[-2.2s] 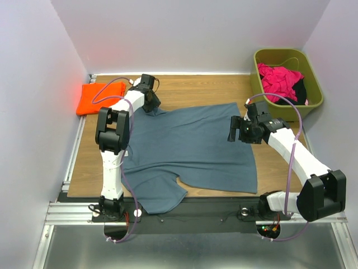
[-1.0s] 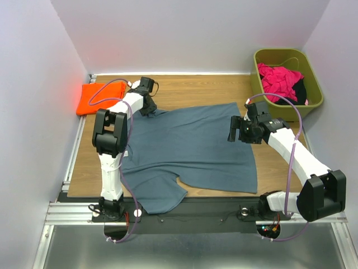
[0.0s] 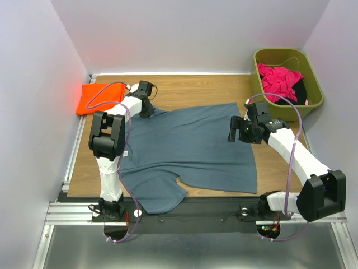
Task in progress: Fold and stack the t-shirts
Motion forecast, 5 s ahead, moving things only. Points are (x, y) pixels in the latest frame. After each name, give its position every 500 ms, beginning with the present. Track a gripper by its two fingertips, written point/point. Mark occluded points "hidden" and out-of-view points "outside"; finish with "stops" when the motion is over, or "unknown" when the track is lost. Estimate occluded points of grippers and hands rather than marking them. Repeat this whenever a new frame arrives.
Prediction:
blue-grey t-shirt: (183, 151) (183, 151) (183, 150) (183, 149) (183, 149) (183, 147) (181, 139) (180, 130) (180, 130) (180, 128) (180, 126)
robot's left gripper: (149, 116)/(150, 115) (152, 102)/(152, 102) (162, 95)/(162, 95) (165, 92)/(175, 90) (149, 89)/(163, 85) (140, 130)/(153, 128) (141, 111)/(152, 108) (138, 105)/(152, 101) (140, 137)/(152, 134) (142, 128)/(153, 125) (121, 138)/(133, 131)
robot's right gripper: (228, 140)/(244, 141) (228, 140)/(244, 141) (228, 140)/(245, 141) (228, 140)/(245, 141) (222, 131)/(236, 133) (220, 136)/(230, 138) (216, 118)/(228, 120) (219, 117)/(231, 118) (226, 137)/(237, 139) (226, 130)/(236, 132) (234, 129)/(248, 133)

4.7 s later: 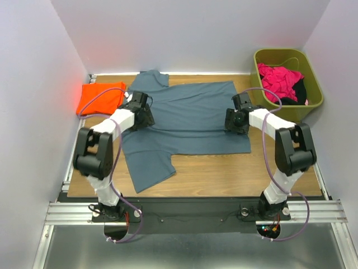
robot's left gripper: (137, 129)/(150, 125) (117, 154)/(127, 147) (120, 155)/(127, 151) (124, 152)/(124, 152) (127, 151)/(127, 151) (128, 151)/(128, 151) (127, 154)/(127, 154) (120, 158)/(120, 158) (119, 151)/(119, 151) (119, 140)/(119, 140) (120, 136)/(120, 136)
robot's right gripper: (227, 131)/(239, 133) (237, 137)/(252, 142) (241, 139)/(255, 144) (243, 146)/(256, 151) (243, 151)/(252, 154) (247, 153)/(249, 153) (251, 152)/(251, 152) (253, 149)/(253, 149) (251, 142)/(251, 142) (250, 136)/(250, 136) (249, 136)/(249, 136)

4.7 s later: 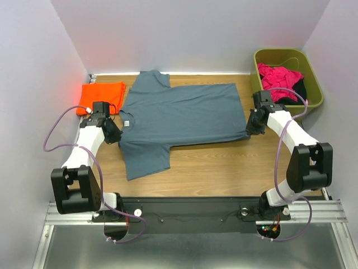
robot's left gripper: (119, 139)/(119, 139) (121, 133)/(121, 133) (121, 133)/(121, 133) (121, 130)/(121, 130) (122, 129)/(122, 129) (114, 124)/(125, 117) (123, 154)/(136, 147) (124, 154)/(138, 148) (126, 161)/(136, 156) (129, 160)/(133, 158) (131, 158)/(133, 158)
robot's right gripper: (250, 134)/(250, 134) (249, 136)/(249, 136) (248, 136)/(248, 136) (248, 134)/(248, 134) (247, 133)/(247, 133) (243, 126)/(252, 130) (219, 133)/(230, 135) (212, 134)/(222, 136) (186, 142)/(194, 142) (168, 157)/(175, 156) (164, 156)/(169, 156)

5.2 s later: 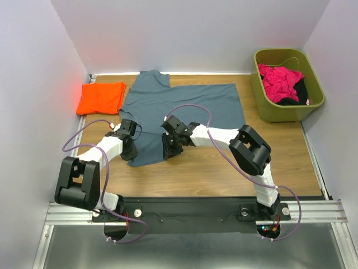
robot's left gripper: (132, 158)/(132, 158) (132, 156)/(132, 156) (133, 126)/(133, 126) (137, 114)/(137, 114) (139, 109)/(139, 109) (141, 110)/(142, 109) (133, 106)/(146, 102) (129, 129)/(134, 126) (121, 141)/(126, 138) (117, 137)/(131, 130) (154, 134)/(168, 127)
robot's right gripper: (164, 158)/(167, 157) (166, 157)/(166, 157) (170, 132)/(170, 132) (169, 121)/(169, 121) (172, 118)/(172, 118) (174, 119)/(175, 119) (171, 116)/(179, 114) (180, 122)/(188, 119) (225, 126)/(235, 126) (235, 129)/(245, 134) (232, 129)/(242, 134)

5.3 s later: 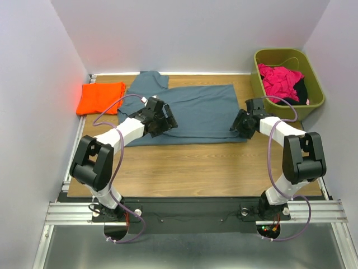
robot's left gripper: (163, 132)/(177, 126) (167, 133)/(177, 128) (169, 133)/(178, 129) (169, 137)/(178, 133) (172, 132)/(180, 128) (172, 128)/(180, 124) (174, 125)/(181, 122) (174, 125)/(181, 122) (174, 124)/(181, 121) (171, 124)/(181, 119) (141, 109)/(154, 102)
robot's right gripper: (231, 129)/(240, 135) (233, 124)/(237, 127) (234, 125)/(237, 126) (234, 126)/(237, 127) (234, 126)/(237, 127) (236, 120)/(239, 122) (216, 122)/(220, 123) (207, 135)/(210, 136) (224, 126)/(227, 127) (237, 122)/(240, 123) (207, 111)/(214, 110)

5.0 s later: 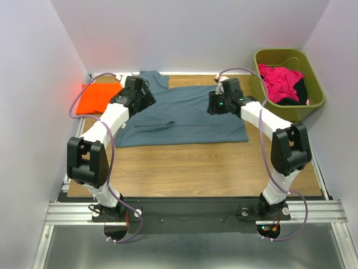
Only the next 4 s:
robot's left gripper: (141, 109)/(154, 102) (132, 123)/(141, 119) (136, 125)/(139, 124) (138, 117)/(138, 117) (137, 110)/(137, 110) (138, 109)/(138, 109) (138, 104)/(138, 104) (139, 102)/(139, 102) (139, 98)/(139, 98)
robot's right gripper: (207, 111)/(214, 110) (182, 117)/(187, 114) (173, 116)/(177, 113) (168, 119)/(172, 116) (169, 120)/(171, 118) (170, 120)/(173, 117) (177, 107)/(183, 103) (183, 114)/(188, 111) (186, 119)/(191, 115)

